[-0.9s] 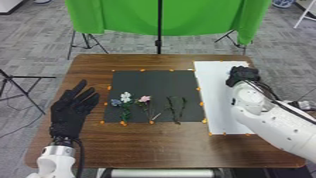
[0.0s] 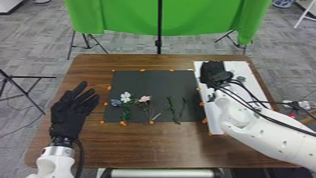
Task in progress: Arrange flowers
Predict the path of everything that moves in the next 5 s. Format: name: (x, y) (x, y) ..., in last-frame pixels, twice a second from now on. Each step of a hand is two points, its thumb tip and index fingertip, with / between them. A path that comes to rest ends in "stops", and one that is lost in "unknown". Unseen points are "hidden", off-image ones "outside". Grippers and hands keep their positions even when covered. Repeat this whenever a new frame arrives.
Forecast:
left hand: (98, 96)/(93, 90) (99, 96)/(94, 90) (99, 96)/(95, 90) (98, 97)/(94, 91) (99, 97)/(94, 92) (104, 95)/(100, 89) (107, 92)/(102, 86) (110, 89)/(105, 83) (111, 87)/(107, 81) (112, 85)/(108, 79) (114, 84)/(110, 78)
right hand: (202, 81)/(202, 75) (176, 94)/(175, 89) (156, 103)/(155, 97) (159, 96)/(162, 83) (222, 70)/(228, 60) (236, 79)/(241, 75) (220, 77)/(224, 73) (205, 76)/(207, 71) (194, 84)/(195, 78) (182, 92)/(182, 86) (183, 94)/(183, 87)

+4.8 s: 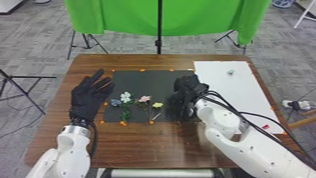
light blue flower head: (231, 73) hidden hidden hidden hidden hidden hidden hidden hidden hidden (193, 113)
left hand: (113, 85)/(109, 79) (115, 83)/(111, 77) (117, 82)/(113, 76) (118, 81)/(115, 74) (118, 82)/(115, 76) (116, 83)/(112, 77) (115, 85)/(111, 78) (116, 86)/(111, 80) (114, 88)/(109, 82) (111, 90)/(106, 84) (110, 92)/(104, 86)
right hand: (176, 96)/(176, 89) (192, 90)/(193, 83) (208, 83)/(211, 77) (224, 77)/(228, 71) (226, 78)/(230, 73) (219, 77)/(220, 72) (200, 95)/(200, 90) (190, 110)/(190, 104) (196, 104)/(196, 98) (207, 93)/(207, 85) (214, 87)/(214, 78)

